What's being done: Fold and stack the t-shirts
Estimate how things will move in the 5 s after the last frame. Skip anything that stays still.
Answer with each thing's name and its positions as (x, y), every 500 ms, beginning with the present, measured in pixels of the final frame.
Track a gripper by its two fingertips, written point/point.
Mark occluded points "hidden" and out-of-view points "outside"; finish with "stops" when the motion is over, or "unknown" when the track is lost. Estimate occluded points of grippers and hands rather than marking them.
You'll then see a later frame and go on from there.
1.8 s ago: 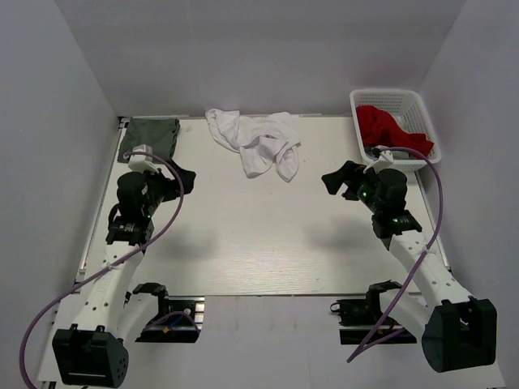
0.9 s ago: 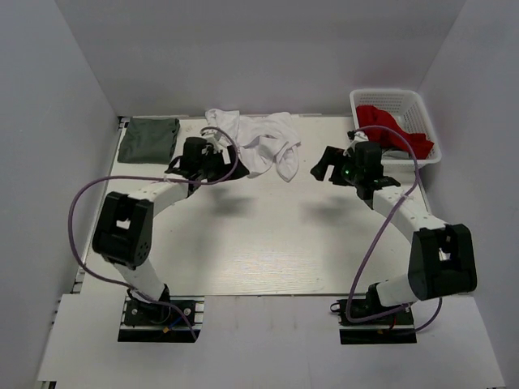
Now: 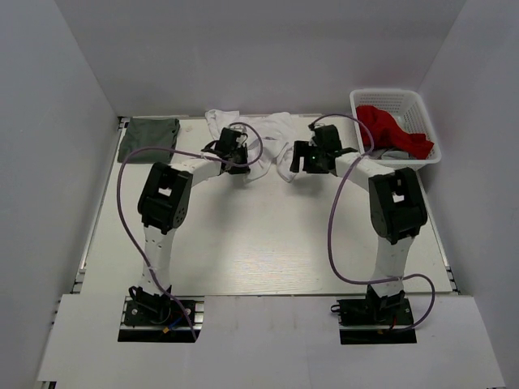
white t-shirt: (256, 142) (253, 145) (265, 152) (261, 174) (260, 186) (262, 178) (262, 116) (260, 143) (261, 188) stops
robot's left gripper: (249, 171)/(249, 171) (240, 178)/(240, 178) (227, 157)/(227, 157) (189, 123)/(189, 123) (167, 121)/(167, 121) (203, 86)/(203, 86) (205, 55)/(205, 55) (212, 195)/(212, 195) (212, 221)/(232, 213) (216, 151)/(240, 144) (196, 160)/(218, 153)
robot's right gripper: (291, 169)/(310, 170) (290, 168)/(295, 168) (310, 159)/(310, 159) (346, 124)/(346, 124) (384, 110)/(384, 110) (336, 87)/(336, 87) (329, 47)/(329, 47) (325, 171)/(325, 171) (323, 183)/(349, 185) (314, 197)/(338, 200) (310, 219)/(333, 223)

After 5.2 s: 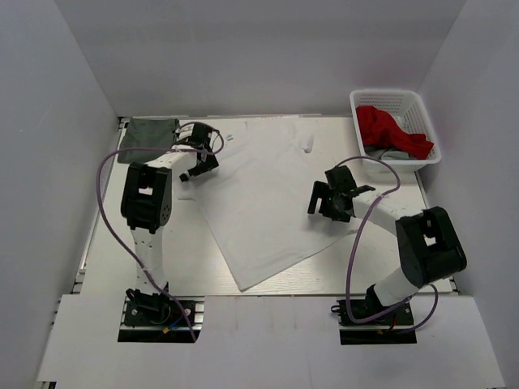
white t-shirt: (263, 194) (262, 216) (258, 220) (255, 215) (254, 199) (253, 187) stops
robot's left gripper: (187, 179)/(208, 170) (199, 258)/(221, 245) (207, 209)/(231, 199) (199, 185)/(221, 177) (191, 166)/(212, 156) (185, 169)/(208, 158) (184, 249)/(204, 232) (189, 270)/(207, 254) (200, 262)/(200, 262) (204, 256)/(204, 256) (203, 254)/(203, 254)
robot's right gripper: (310, 212)/(333, 218) (311, 184)/(333, 187) (310, 170)/(333, 171) (314, 189)/(336, 192) (307, 152)/(328, 155) (310, 151)/(332, 153) (316, 177)/(338, 183) (318, 177)/(340, 183) (326, 187)/(348, 196) (332, 225)/(354, 235) (331, 230)/(348, 239)

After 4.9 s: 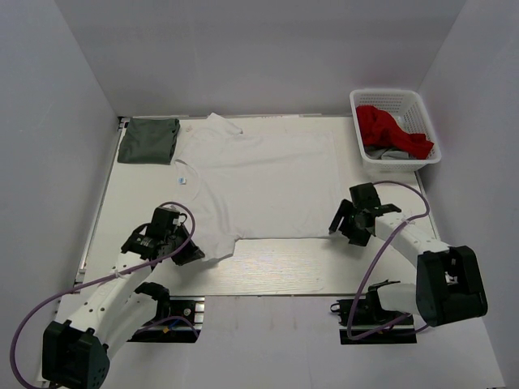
white t-shirt: (253, 185) (254, 183) (254, 180) (256, 170) (257, 164) (257, 163) (257, 163) (257, 163) (257, 161) stops
robot's left gripper: (203, 255)/(203, 255) (207, 240)/(207, 240) (209, 216)/(209, 216) (205, 179)/(205, 179) (198, 173)/(198, 173) (186, 162)/(206, 149) (197, 180)/(217, 168) (201, 193)/(220, 181) (199, 192)/(219, 181) (194, 192)/(215, 181) (193, 193)/(214, 184)
robot's right gripper: (331, 231)/(349, 241) (337, 233)/(337, 233) (335, 212)/(335, 212) (333, 185)/(333, 185) (339, 174)/(339, 174) (328, 154)/(343, 159) (313, 169)/(334, 175) (310, 172)/(331, 178) (307, 157)/(325, 165) (310, 136)/(327, 147) (306, 153)/(327, 159)

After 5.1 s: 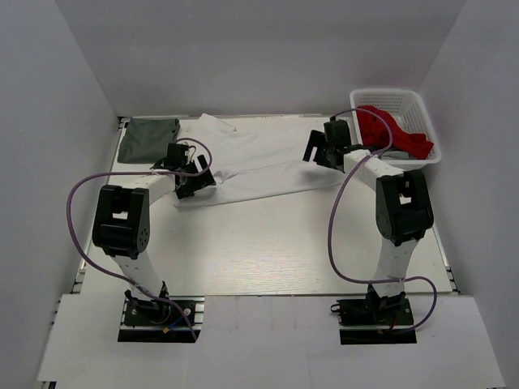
white t-shirt: (253, 161) (254, 174) (256, 202) stops
robot's left gripper: (193, 193)/(214, 184) (192, 197)/(213, 187) (183, 236)/(204, 222) (198, 223)/(221, 213) (217, 215)/(240, 208) (223, 192)/(246, 188) (221, 186)/(245, 184) (212, 212)/(236, 211) (224, 209)/(224, 209) (230, 200)/(230, 200) (222, 189)/(233, 193)
robot's right gripper: (307, 157)/(328, 163) (307, 171)/(328, 177) (317, 214)/(339, 221) (311, 205)/(333, 209) (312, 208)/(335, 213) (315, 208)/(338, 212) (316, 210)/(339, 213) stops

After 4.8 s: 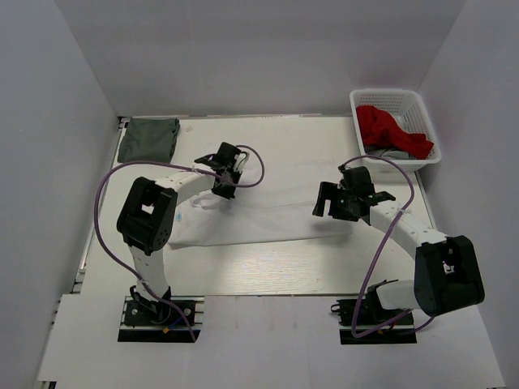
robot's left gripper: (228, 197)/(229, 197) (211, 187)/(235, 192) (212, 217)/(236, 219) (212, 195)/(235, 198) (209, 179)/(233, 182) (198, 140)/(222, 135) (195, 142)/(217, 139) (207, 140)/(214, 139) (212, 143)/(212, 143) (211, 148)/(211, 148) (210, 148)/(210, 148)
robot's right gripper: (314, 212)/(336, 216) (311, 213)/(333, 216) (308, 213)/(330, 216) (308, 212)/(329, 215) (312, 205)/(334, 208) (315, 174)/(339, 178) (316, 166)/(340, 170) (321, 169)/(345, 173) (320, 154)/(342, 160) (320, 152)/(341, 159) (327, 157)/(330, 158)

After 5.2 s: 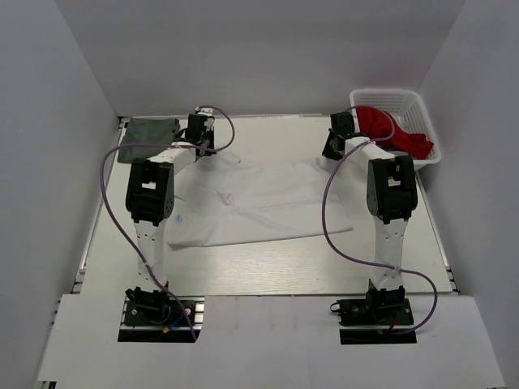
white t-shirt: (256, 200) (256, 200) (260, 206) (262, 210) (262, 212) (261, 213) (261, 213) (263, 206) (266, 202) (259, 197) (258, 195)
robot's left gripper: (210, 149)/(210, 149) (203, 145)/(203, 145) (195, 174)/(195, 174) (189, 188)/(189, 188) (194, 214)/(194, 214) (184, 223)/(206, 211) (208, 213)/(228, 202) (222, 164)/(241, 156) (262, 132)/(275, 125) (253, 127)/(268, 118) (223, 132)/(245, 127)
robot's right gripper: (329, 156)/(329, 156) (331, 160)/(331, 160) (333, 160)/(333, 160) (337, 156)/(337, 156) (339, 171)/(339, 171) (339, 168)/(361, 178) (306, 184)/(326, 190) (305, 217)/(326, 222) (263, 264)/(279, 252) (257, 265)/(271, 248) (274, 241)/(295, 232)

